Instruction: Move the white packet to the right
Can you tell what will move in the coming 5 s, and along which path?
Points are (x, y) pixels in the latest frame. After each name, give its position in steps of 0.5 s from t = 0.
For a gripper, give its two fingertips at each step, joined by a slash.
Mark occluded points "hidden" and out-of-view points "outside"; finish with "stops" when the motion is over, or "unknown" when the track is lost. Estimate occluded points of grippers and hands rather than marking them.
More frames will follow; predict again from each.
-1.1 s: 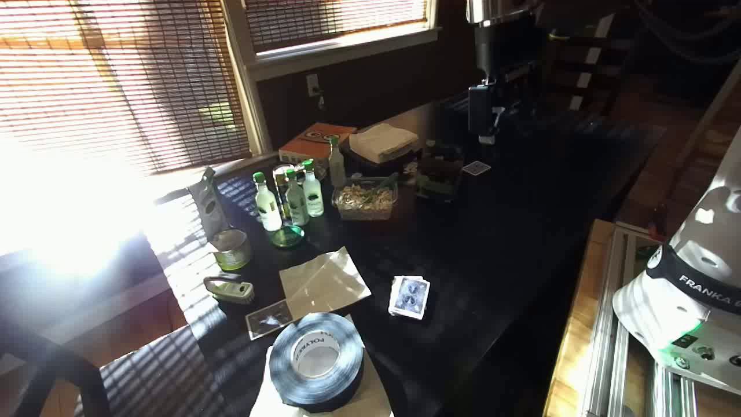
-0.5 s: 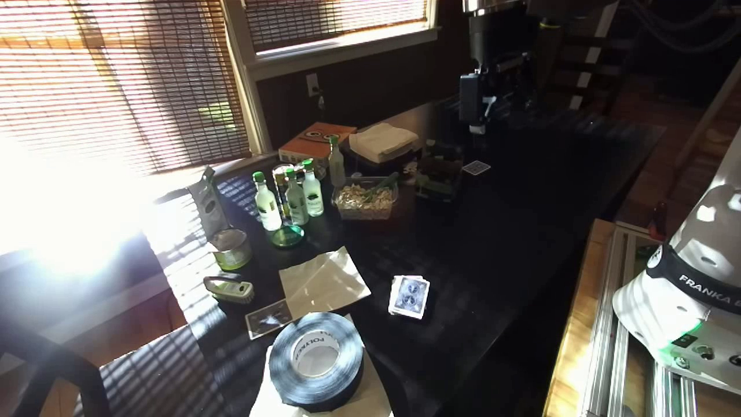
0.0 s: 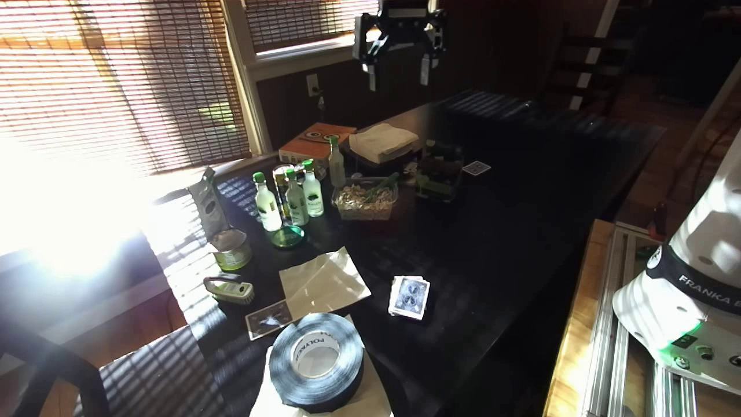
white and green packet: (207, 206) (207, 206) (207, 206) (207, 206) (207, 206) (207, 206) (207, 206) (207, 206) (210, 206) (204, 188) (215, 148)
gripper: (426, 83)/(380, 90) (340, 79)/(291, 82) (328, 87)/(278, 91) (271, 113)/(222, 109) (249, 148)/(209, 142) (245, 156)/(206, 148) (225, 176)/(185, 165) (219, 192)/(188, 185) (211, 198)/(202, 196) (195, 176)/(194, 176) (177, 85)/(175, 85)

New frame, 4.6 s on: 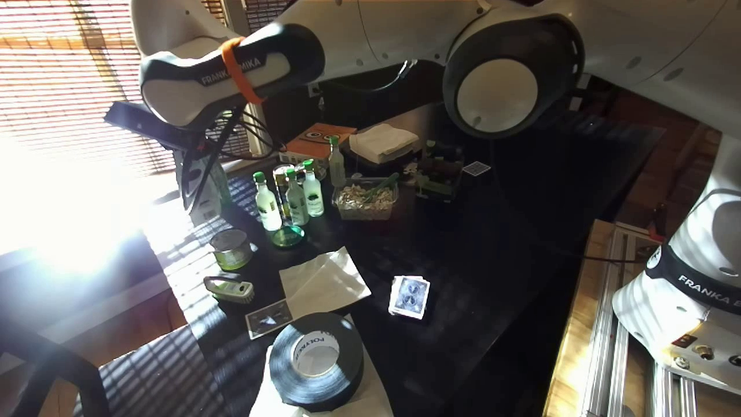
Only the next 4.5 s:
white and green packet: (203, 184) (218, 138) (233, 93) (280, 83) (339, 88) (349, 97) (336, 107) (324, 116) (329, 134) (334, 146)
gripper: (188, 163)/(187, 162) (182, 70)/(181, 69) (209, 65)/(208, 64) (261, 57)/(261, 56) (326, 71)/(326, 70) (336, 79)/(336, 78) (328, 90)/(328, 89) (313, 100)/(312, 99) (321, 117)/(320, 117) (328, 126)/(326, 124)

